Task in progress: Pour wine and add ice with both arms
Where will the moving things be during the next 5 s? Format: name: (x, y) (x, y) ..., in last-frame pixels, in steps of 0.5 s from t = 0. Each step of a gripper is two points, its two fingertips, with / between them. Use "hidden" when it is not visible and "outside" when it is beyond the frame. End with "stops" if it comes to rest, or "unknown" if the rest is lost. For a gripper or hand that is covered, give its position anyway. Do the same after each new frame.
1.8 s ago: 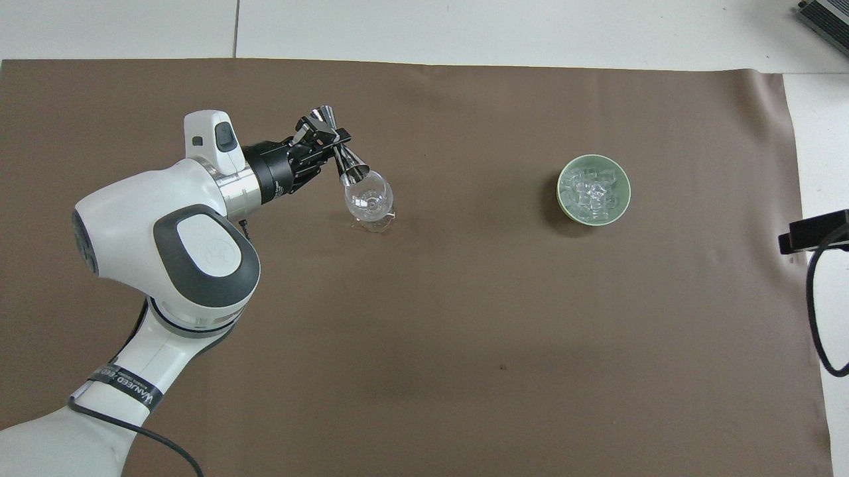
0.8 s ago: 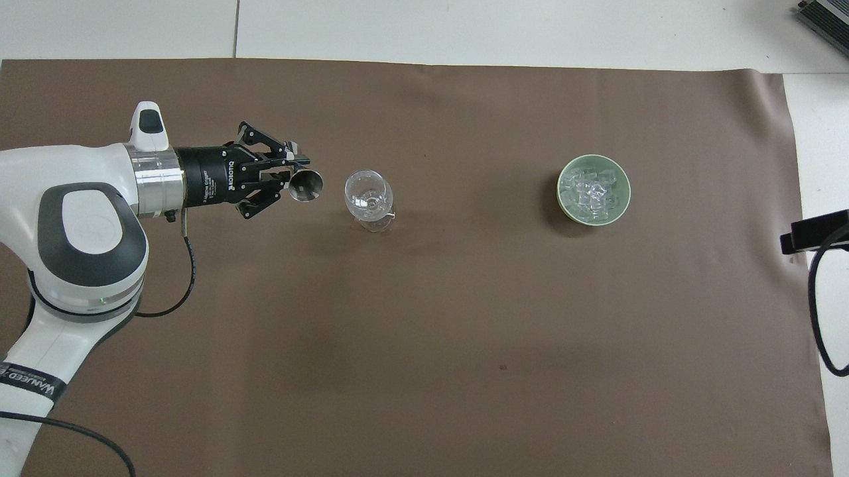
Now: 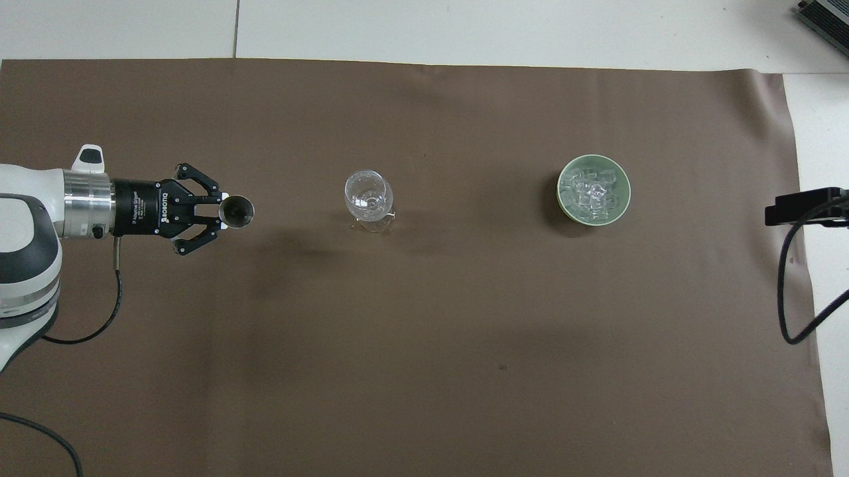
steel jigger: (236, 212) (206, 209) (187, 211) (188, 211) (190, 212) (184, 211) stops
robot's left gripper: (244, 203)/(244, 216) (213, 208)/(215, 220) (198, 208)/(200, 218) (200, 207)/(202, 216) (202, 208)/(204, 217) (196, 207)/(198, 217) (198, 209)/(200, 218) (198, 208)/(201, 219) (194, 206)/(198, 222) (182, 192)/(192, 235) (157, 187)/(164, 234)
robot's right gripper: (848, 219)/(771, 216) (696, 200)/(638, 196) (635, 188)/(585, 185) (626, 191)/(579, 187) (620, 195)/(577, 187) (613, 196)/(580, 189) (609, 196)/(582, 190) (605, 195)/(585, 191) (603, 194)/(588, 191) (608, 183)/(592, 180) (616, 152)/(598, 147)

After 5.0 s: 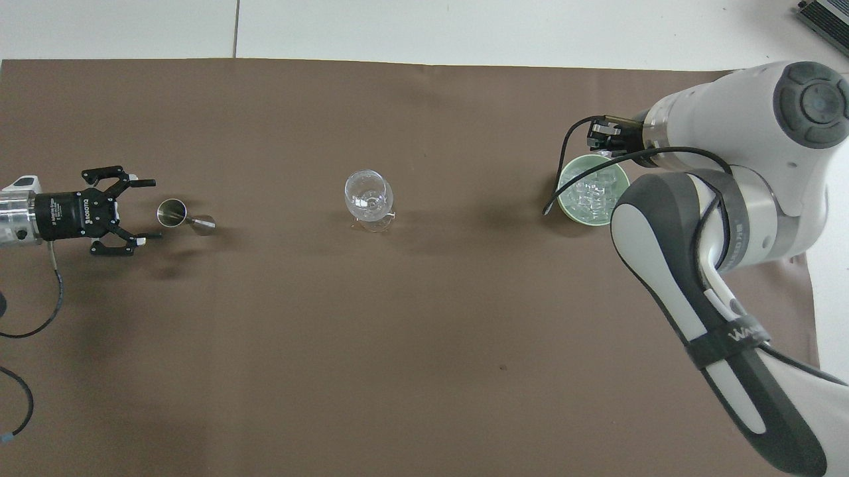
robot's left gripper: (154, 186)/(160, 233) (116, 153)/(118, 207) (90, 136)/(79, 195) (76, 146)/(42, 194) (87, 181)/(24, 207) (93, 218)/(18, 226) (113, 228)/(38, 232) (110, 235)/(35, 240) (118, 228)/(47, 233) (108, 220)/(35, 223) (97, 220)/(21, 224)
robot's right gripper: (611, 150)/(593, 145) (514, 160)/(496, 151) (444, 165)/(425, 154) (416, 176)/(397, 164) (380, 172)/(361, 161) (370, 174)/(351, 162) (373, 179)/(355, 168) (373, 183)/(355, 172) (375, 189)/(358, 179) stops

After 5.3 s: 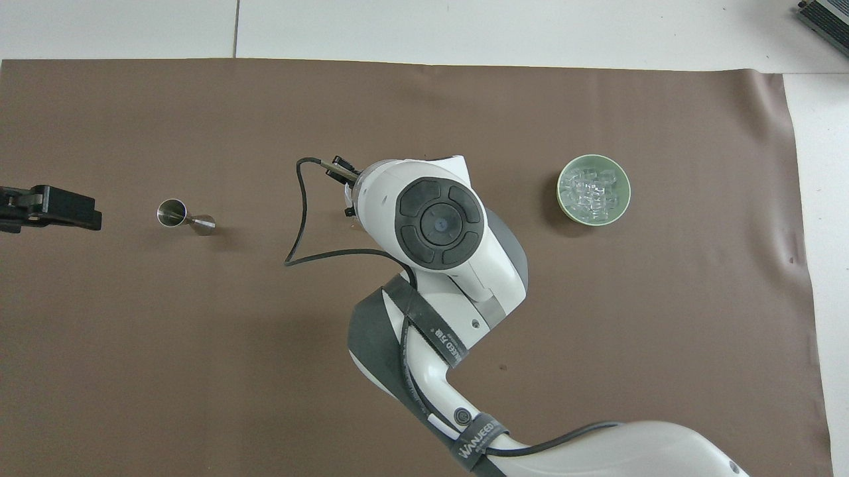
robot's left gripper: (93, 220)/(18, 224) (86, 236)/(8, 239) stops
robot's right gripper: (373, 191)/(356, 180) (375, 193)/(355, 181) (377, 191)/(356, 179) (394, 164)/(372, 153) (464, 150)/(441, 140) (567, 159)/(539, 153) (670, 171)/(611, 164) (788, 187)/(716, 194) outside/(773, 218) (841, 213)/(763, 219) (848, 219)/(773, 220)

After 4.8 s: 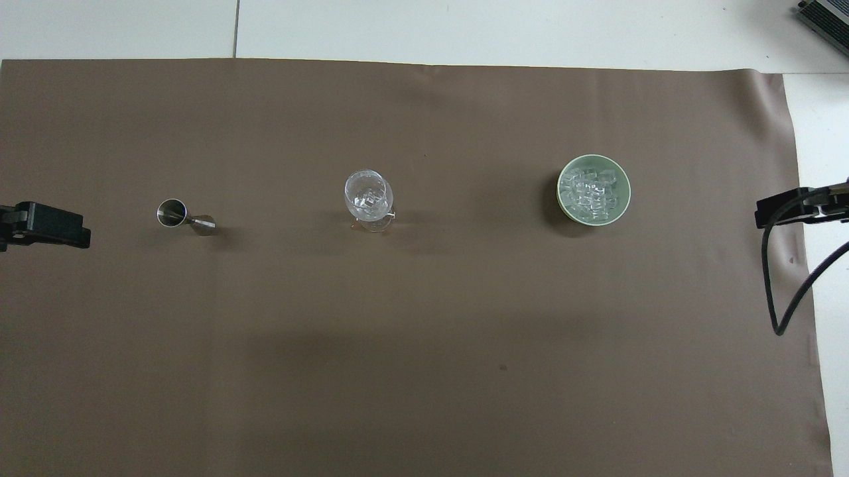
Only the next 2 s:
robot's right gripper: (837, 214)/(760, 219) outside/(807, 225) outside outside outside/(847, 222)

